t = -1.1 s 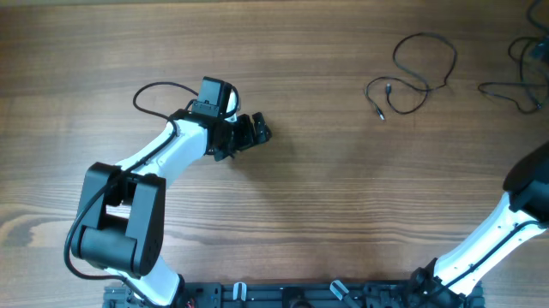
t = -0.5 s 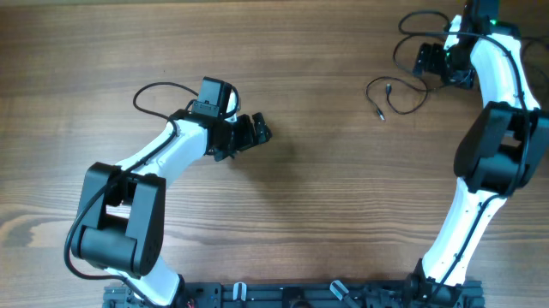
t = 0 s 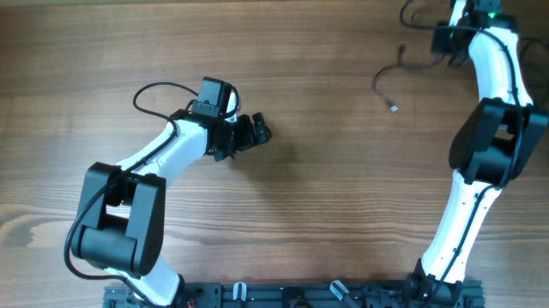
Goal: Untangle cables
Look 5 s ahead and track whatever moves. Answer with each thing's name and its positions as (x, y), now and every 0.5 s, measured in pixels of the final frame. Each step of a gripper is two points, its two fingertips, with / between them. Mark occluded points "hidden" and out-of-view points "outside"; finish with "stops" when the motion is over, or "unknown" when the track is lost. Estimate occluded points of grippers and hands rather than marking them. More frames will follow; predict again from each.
black cable with silver plug: (421, 56) (431, 52) stops
robot's left gripper: (239, 148)/(272, 135) (239, 148)/(272, 135) (228, 129)/(264, 129) (127, 184)/(183, 190) (92, 248)/(150, 236) (101, 200)/(157, 194) (140, 164)/(184, 162) (147, 164)/(189, 163) (151, 162)/(196, 166) stops
robot's right gripper: (443, 42)/(443, 42) (449, 51)/(473, 50) outside outside (449, 56)/(533, 18) (456, 60)/(538, 22) (470, 99)/outside (491, 189)/outside (503, 260)/outside outside (401, 176)/(469, 154)

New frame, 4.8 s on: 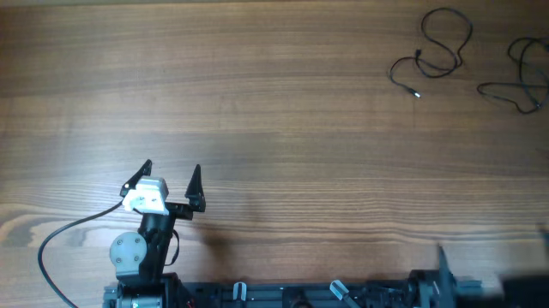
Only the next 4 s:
robot's right gripper: (443, 241)/(543, 225) (387, 160)/(438, 146) (385, 163)/(433, 151) (384, 163)/(432, 151) (399, 157)/(448, 155) stops

